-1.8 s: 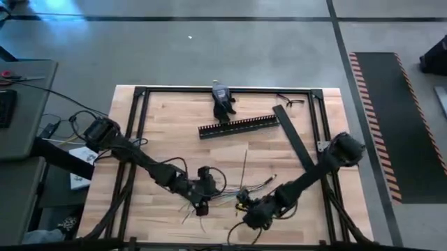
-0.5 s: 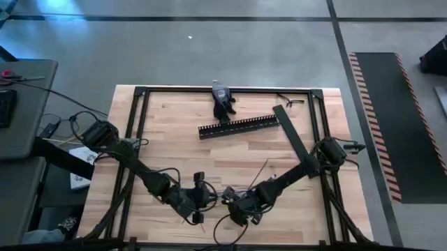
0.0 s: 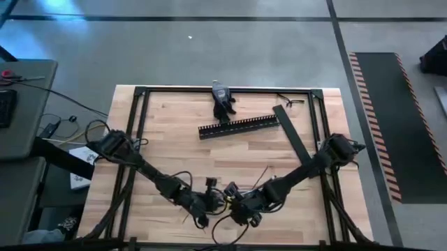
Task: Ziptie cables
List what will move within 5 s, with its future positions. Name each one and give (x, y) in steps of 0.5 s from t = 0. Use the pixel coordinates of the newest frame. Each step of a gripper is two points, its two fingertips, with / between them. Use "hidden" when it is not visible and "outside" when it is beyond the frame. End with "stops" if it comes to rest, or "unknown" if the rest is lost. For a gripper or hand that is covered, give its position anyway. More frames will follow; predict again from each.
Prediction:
black zip tie: (250, 190) (251, 192) (252, 193) (253, 195) (255, 195) (255, 197) (253, 200) (256, 198) (258, 195) (258, 190) (258, 191)
left gripper: (229, 205)/(228, 197) (237, 206)/(238, 200) (240, 208)/(242, 203) (243, 211)/(245, 205) (245, 213)/(247, 209) (246, 215)/(247, 212) (247, 215)/(247, 214) (247, 217)/(247, 215) (251, 214)/(252, 212) (255, 214)/(256, 212) (255, 215)/(256, 213)
right gripper: (230, 200)/(233, 197) (234, 202)/(237, 199) (237, 204)/(239, 201) (239, 206)/(241, 203) (242, 210)/(244, 207) (244, 211)/(246, 208) (244, 211)/(247, 208) (262, 205)/(266, 200) (281, 192)/(288, 183) (278, 177)/(285, 167) (270, 163)/(277, 150)

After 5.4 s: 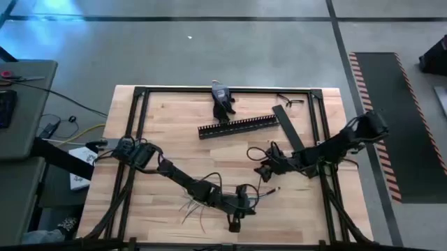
black zip tie: (258, 191) (258, 191) (257, 191) (257, 191) (256, 192) (253, 193) (248, 192) (244, 190) (242, 190) (245, 190) (247, 190)
left gripper: (255, 215)/(256, 213) (255, 215)/(256, 213) (255, 214)/(256, 212) (255, 214)/(256, 212) (257, 209)/(257, 206) (257, 203)/(256, 200) (250, 199)/(249, 195) (244, 196)/(241, 190) (242, 195)/(238, 188) (250, 189)/(247, 183) (253, 188)/(250, 182)
right gripper: (264, 161)/(272, 145) (266, 164)/(277, 147) (262, 171)/(275, 155) (259, 178)/(271, 164) (256, 178)/(263, 170) (250, 176)/(254, 174) (244, 176)/(248, 173) (238, 175)/(241, 173) (236, 175)/(238, 173) (239, 179)/(241, 177) (241, 183)/(242, 180)

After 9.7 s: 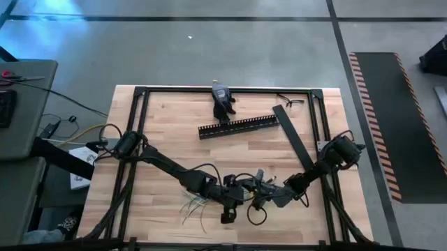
right gripper: (241, 183)/(242, 181) (242, 185)/(243, 183) (242, 185)/(243, 183) (242, 185)/(243, 182) (240, 185)/(242, 183) (242, 185)/(243, 182) (242, 186)/(243, 183) (242, 189)/(244, 186) (243, 190)/(244, 187) (242, 192)/(244, 189) (242, 197)/(244, 194)

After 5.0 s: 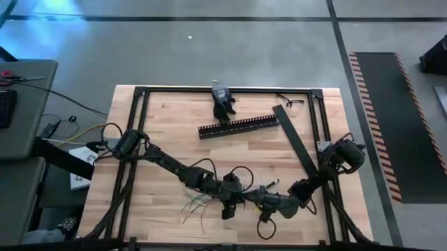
right gripper: (242, 197)/(244, 194) (242, 193)/(243, 190) (241, 190)/(243, 187) (241, 190)/(243, 188) (242, 194)/(243, 191) (243, 198)/(244, 195) (243, 199)/(244, 196) (242, 198)/(244, 193) (243, 195)/(247, 186) (244, 191)/(248, 181) (244, 189)/(247, 181)

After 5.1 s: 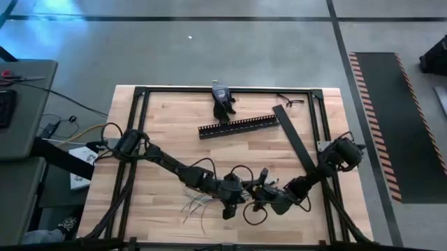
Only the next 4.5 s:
black zip tie: (245, 192) (245, 192) (242, 192) (241, 192) (239, 193) (239, 207) (236, 208) stops
left gripper: (244, 190)/(244, 188) (244, 192)/(243, 187) (242, 197)/(239, 185) (242, 197)/(235, 183) (239, 197)/(233, 183) (234, 198)/(226, 185) (230, 196)/(221, 184) (234, 191)/(228, 180) (236, 191)/(231, 179) (237, 192)/(232, 180)
right gripper: (244, 188)/(247, 181) (243, 185)/(244, 182) (239, 183)/(240, 181) (239, 183)/(240, 181) (236, 186)/(237, 183) (231, 186)/(233, 183) (230, 181)/(232, 178) (233, 176)/(235, 174) stops

